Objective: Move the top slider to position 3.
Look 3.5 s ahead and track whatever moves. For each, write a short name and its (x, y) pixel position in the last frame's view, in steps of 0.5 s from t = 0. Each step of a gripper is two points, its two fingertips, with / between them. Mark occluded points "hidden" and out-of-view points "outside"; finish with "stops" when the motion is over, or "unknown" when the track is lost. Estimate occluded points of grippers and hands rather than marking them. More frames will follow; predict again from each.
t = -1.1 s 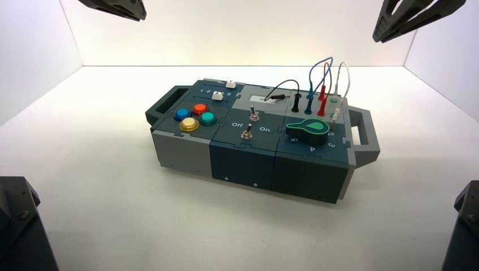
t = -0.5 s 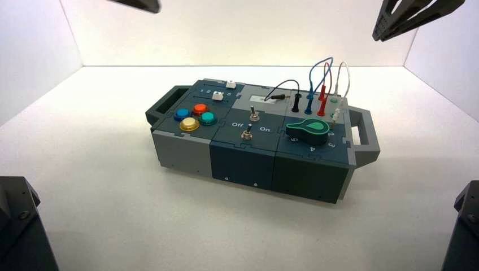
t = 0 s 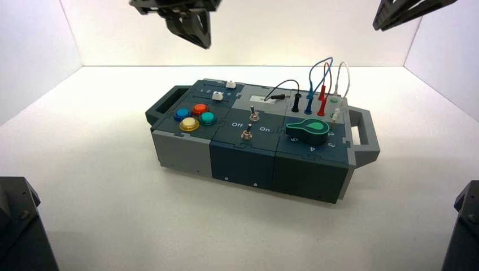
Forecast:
white slider knob: (231, 85) (231, 85) (231, 85) (231, 85) (224, 84) (221, 83) stops
robot's left gripper: (208, 40)/(208, 40) (231, 48)/(231, 48) (242, 69)/(242, 69) (243, 79)/(243, 79) (241, 80)/(241, 80) (237, 76)/(237, 76) (234, 79)/(234, 79) (242, 67)/(242, 67)
robot's right gripper: (385, 19)/(396, 21) (383, 6)/(394, 9) outside stops

